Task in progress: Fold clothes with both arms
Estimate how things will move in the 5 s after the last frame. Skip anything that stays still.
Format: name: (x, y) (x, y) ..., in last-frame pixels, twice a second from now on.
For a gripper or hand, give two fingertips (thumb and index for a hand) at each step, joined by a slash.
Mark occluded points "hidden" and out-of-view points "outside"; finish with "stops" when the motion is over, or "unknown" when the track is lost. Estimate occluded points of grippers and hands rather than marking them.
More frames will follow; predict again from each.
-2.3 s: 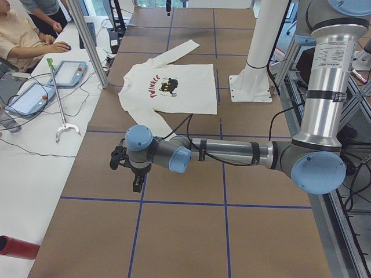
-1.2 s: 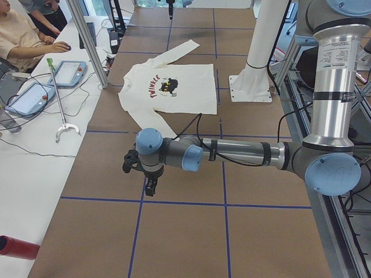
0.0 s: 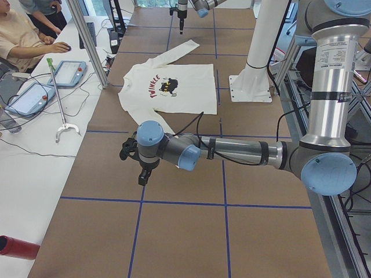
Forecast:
robot's left gripper: (145, 182)/(153, 164) (145, 181)/(153, 163) (146, 181)/(153, 163) (145, 181)/(153, 163) (145, 181)/(153, 163) (145, 180)/(153, 163) (144, 179)/(152, 161) (144, 178)/(152, 160) (145, 177)/(153, 160) (146, 174)/(155, 156) (161, 161)/(164, 144)
robot's right gripper: (181, 35)/(181, 30) (188, 40)/(189, 36) (188, 43)/(190, 39) (189, 43)/(191, 39) (190, 42)/(190, 42) (186, 43)/(186, 43) (170, 49)/(170, 49) (154, 67)/(154, 67) (155, 91)/(155, 91) (158, 98)/(160, 97) (154, 90)/(160, 87)

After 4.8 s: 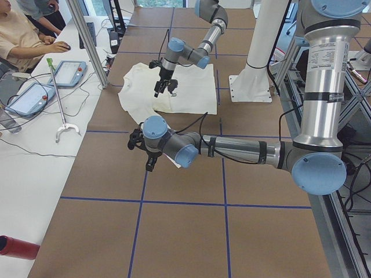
robot's left gripper: (152, 167)/(159, 150) (171, 157)/(172, 142) (176, 164)/(175, 151) (177, 169)/(177, 157) (179, 168)/(178, 159) (177, 159)/(177, 154) (177, 151)/(177, 151) (164, 117)/(164, 116) (157, 78)/(156, 77) (158, 64)/(157, 64) (161, 62)/(161, 62)
robot's right gripper: (155, 97)/(161, 93) (155, 77)/(161, 75) (157, 63)/(163, 61) (159, 61)/(164, 59) (159, 61)/(164, 59) (159, 61)/(164, 59) (160, 61)/(165, 59) (163, 54)/(168, 52) (166, 51)/(170, 48) (168, 48)/(172, 47) (168, 47)/(171, 46)

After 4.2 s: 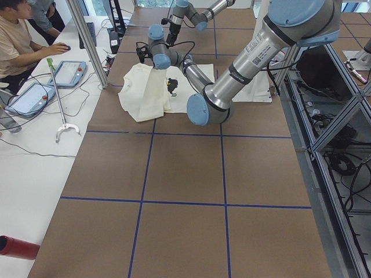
robot's left gripper: (155, 69)/(155, 68) (160, 63)/(160, 63) (160, 62)/(160, 61) (159, 62)/(157, 54) (162, 72)/(159, 62) (165, 81)/(163, 71) (165, 85)/(163, 75) stops
robot's right gripper: (167, 50)/(171, 48) (168, 47)/(172, 46) (168, 47)/(171, 45) (168, 49)/(172, 47) (177, 61)/(181, 59) (196, 64)/(201, 61) (207, 67)/(212, 63) (210, 68)/(214, 63) stops

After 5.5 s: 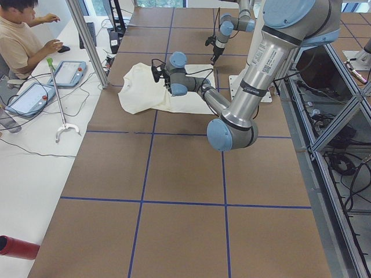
human hand on the left: (57, 42)/(63, 43) (57, 42)/(63, 44) (57, 42)/(63, 44) (57, 42)/(62, 44) (54, 44)/(59, 48) (53, 44)/(57, 48) (53, 43)/(57, 47) (52, 42)/(56, 46) outside outside outside
robot's left gripper: (164, 86)/(161, 76) (171, 90)/(167, 80) (191, 99)/(187, 91) (208, 112)/(203, 106) (215, 116)/(211, 111) (217, 116)/(214, 112) (217, 115)/(215, 113) (218, 115)/(215, 113) (218, 115)/(215, 112) (217, 115)/(215, 113) (216, 111)/(216, 111)
robot's right gripper: (212, 65)/(212, 65) (213, 64)/(213, 63) (213, 61)/(213, 61) (212, 60)/(212, 60) stops

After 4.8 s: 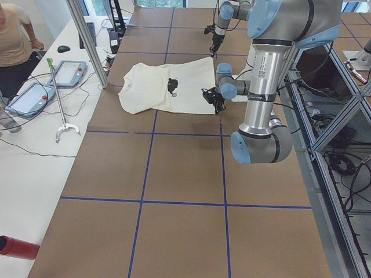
cream long-sleeve shirt: (168, 87) (171, 85) (172, 84) (168, 84) (165, 85) (162, 85) (160, 85) (158, 86) stops
human hand on the left: outside outside outside outside outside outside outside outside (10, 64)/(8, 68) (14, 60)/(12, 65) (21, 54)/(19, 59)
robot's left gripper: (216, 113)/(216, 113) (217, 103)/(217, 103) (220, 88)/(220, 88) (219, 81)/(219, 80) (199, 82)/(198, 82) (177, 83)/(177, 83) (157, 90)/(157, 90) (145, 95)/(145, 95) (143, 101)/(143, 100) (142, 103)/(141, 102) (142, 105)/(141, 102)
robot's right gripper: (212, 58)/(212, 58) (213, 57)/(213, 57) (220, 53)/(220, 53) (214, 45)/(214, 45) (194, 46)/(194, 46) (174, 46)/(174, 46) (159, 52)/(159, 52) (151, 56)/(151, 56) (150, 56)/(150, 56) (149, 58)/(149, 58) (148, 59)/(149, 58)

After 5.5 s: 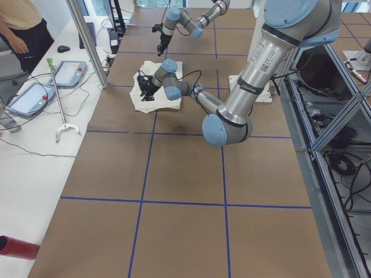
cream long-sleeve shirt: (157, 86) (157, 86) (157, 86) (157, 86) (157, 86) (157, 86) (157, 86) (170, 82) (184, 77) (198, 73) (200, 73)
robot's left gripper: (142, 101)/(141, 97) (142, 101)/(141, 96) (143, 99)/(141, 95) (143, 96)/(142, 91) (143, 95)/(142, 91) (143, 95)/(142, 91) (143, 95)/(142, 91) (144, 93)/(143, 88) (153, 85)/(151, 79) (169, 79)/(166, 73) (183, 82)/(180, 75)
robot's right gripper: (158, 57)/(160, 55) (172, 58)/(177, 56) (175, 61)/(180, 59) (176, 63)/(183, 61) (177, 64)/(184, 62) (177, 65)/(183, 63) (179, 65)/(180, 64) (181, 62)/(182, 62) (207, 54)/(207, 54) (232, 53)/(232, 53) (216, 52)/(221, 48)

